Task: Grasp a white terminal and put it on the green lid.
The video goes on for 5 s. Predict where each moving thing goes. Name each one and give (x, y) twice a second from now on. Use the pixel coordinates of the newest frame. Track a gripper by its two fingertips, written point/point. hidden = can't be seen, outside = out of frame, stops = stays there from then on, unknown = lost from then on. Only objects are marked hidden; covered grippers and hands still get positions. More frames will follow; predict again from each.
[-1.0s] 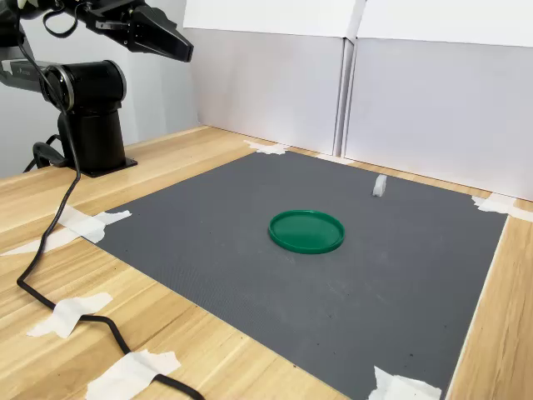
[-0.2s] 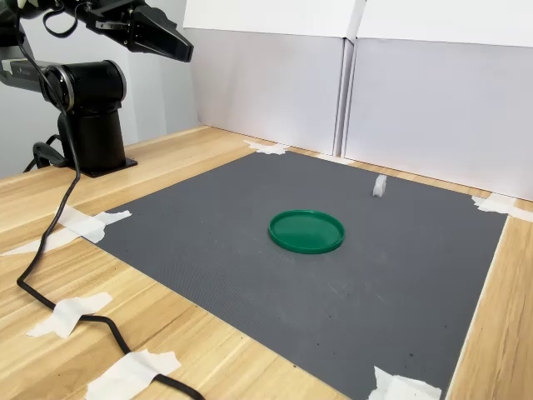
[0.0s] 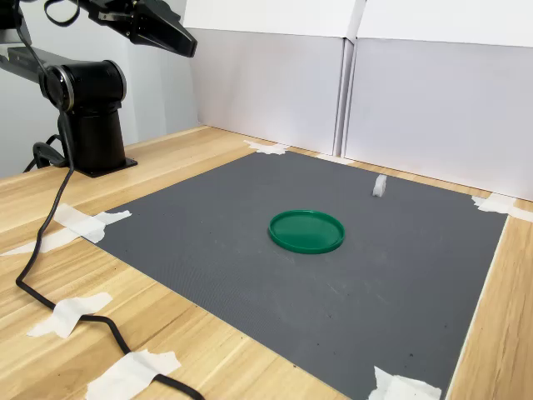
black robot gripper: (192, 50)/(195, 48) (222, 19)/(225, 17) (257, 25)/(260, 23) (301, 37)/(306, 35) (334, 66)/(360, 64) (349, 87)/(392, 83) (367, 108)/(405, 114) (370, 140)/(403, 153) (374, 156)/(407, 170) (369, 168)/(403, 182) (366, 177)/(397, 193)

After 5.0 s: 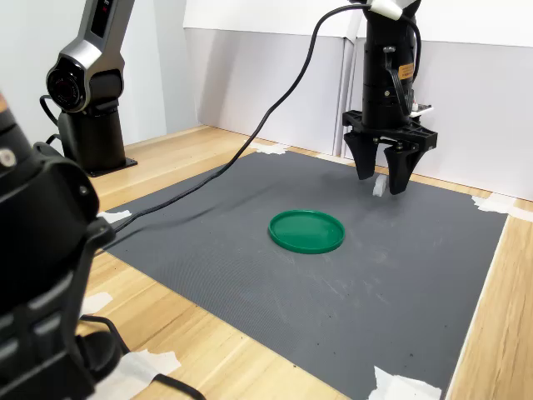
white terminal: (380, 185) (376, 183) (372, 172) (363, 121) (331, 136) (316, 168) (301, 199) (291, 218) stops
black robot gripper: (366, 177)/(397, 193) (368, 186)/(384, 193) (367, 178)/(377, 183) (359, 130)/(370, 133) (327, 145)/(331, 148) (312, 176)/(315, 180) (297, 208)/(299, 212) (287, 225)/(292, 232) (308, 186)/(320, 196) (318, 111)/(328, 115) (259, 54)/(267, 56)

